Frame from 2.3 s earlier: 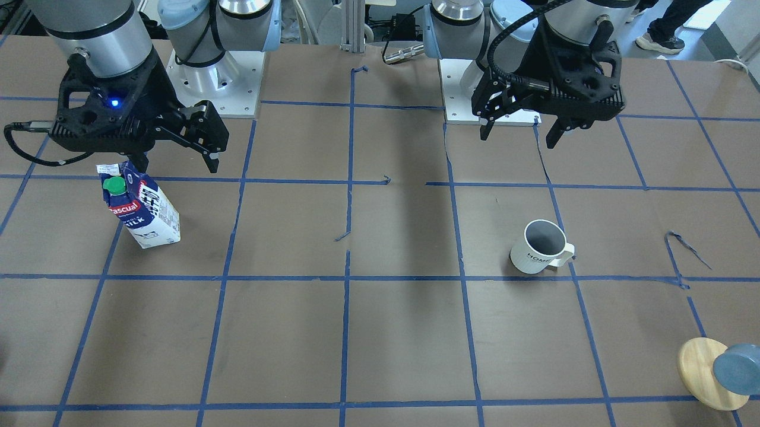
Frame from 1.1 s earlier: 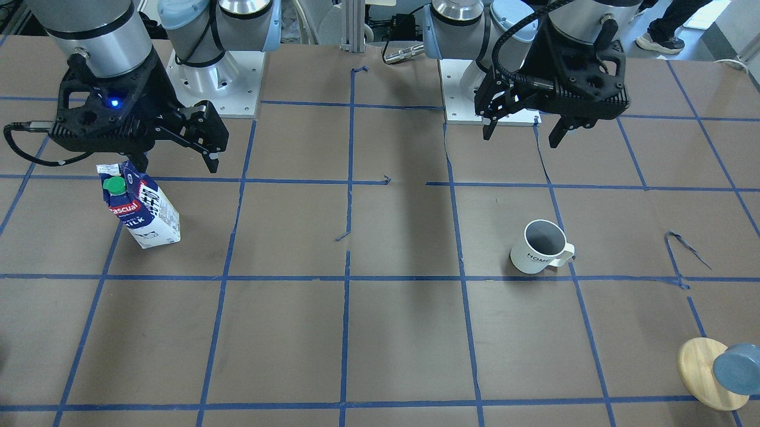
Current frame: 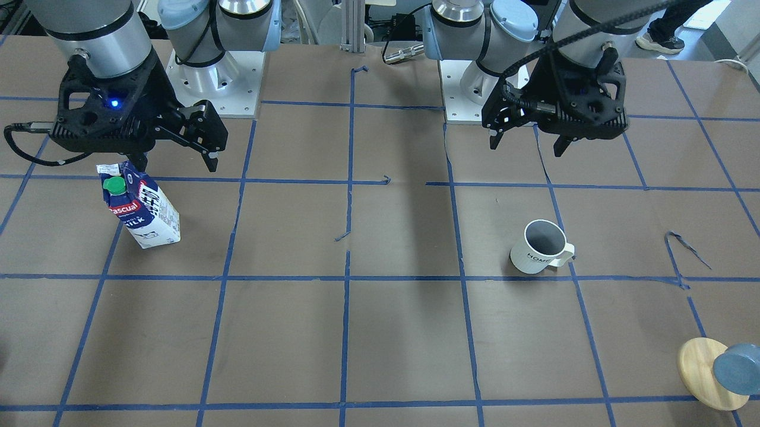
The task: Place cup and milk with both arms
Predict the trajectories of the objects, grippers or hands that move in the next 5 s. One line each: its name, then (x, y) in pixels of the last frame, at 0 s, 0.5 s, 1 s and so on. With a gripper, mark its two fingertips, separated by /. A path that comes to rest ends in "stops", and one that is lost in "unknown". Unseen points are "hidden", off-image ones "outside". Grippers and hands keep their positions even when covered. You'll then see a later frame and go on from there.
blue and white milk carton: (140, 206) (140, 206) (140, 206) (140, 206) (140, 206) (140, 206) (137, 205) (133, 203) (150, 206) (177, 206) (206, 204)
white mug: (541, 247) (541, 247) (541, 247) (541, 247) (541, 247) (541, 247) (490, 232) (410, 209) (357, 176) (345, 174) (341, 179)
robot's left gripper: (553, 152)/(495, 146) (564, 198)/(513, 190) (550, 226)/(504, 219) (547, 233)/(505, 227) (533, 238)/(511, 235) (523, 238)/(522, 237) (493, 228)/(492, 228) (392, 198)/(391, 198) (332, 161)/(330, 162) (333, 164)/(324, 165) (376, 188)/(336, 190)
robot's right gripper: (212, 167)/(148, 167) (207, 168)/(143, 169) (158, 185)/(96, 190) (146, 202)/(95, 210) (154, 202)/(106, 210) (148, 198)/(106, 206) (146, 193)/(119, 199) (133, 189)/(115, 192) (142, 190)/(126, 190) (177, 196)/(162, 196) (207, 185)/(192, 185)

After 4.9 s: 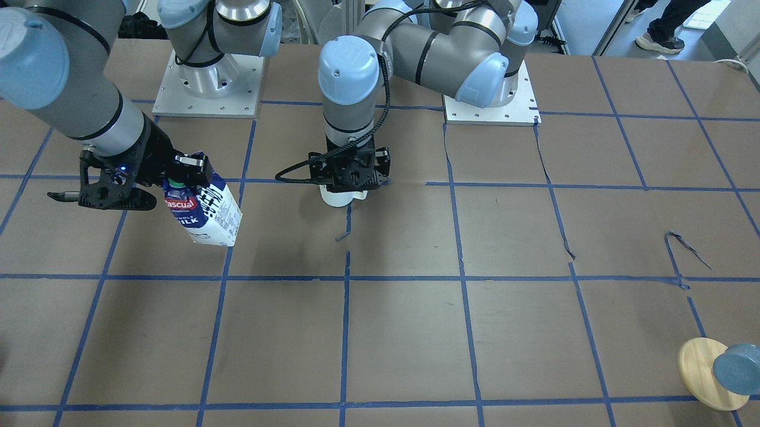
blue and white milk carton: (203, 205) (232, 191) (260, 177) (285, 166) (291, 169) (298, 171) (297, 167) stops
robot's left gripper: (368, 184)/(333, 187) (439, 204)/(390, 200) (498, 166)/(441, 158) (530, 150)/(471, 143) (535, 148)/(476, 141) stops
robot's right gripper: (203, 189)/(188, 188) (240, 157)/(226, 157) (278, 146)/(264, 147) (286, 153)/(273, 153) (299, 159)/(287, 160) (302, 160)/(290, 161) (301, 156)/(288, 157) (301, 155)/(287, 157) (307, 152)/(260, 156) (237, 146)/(176, 148) (220, 146)/(153, 148)

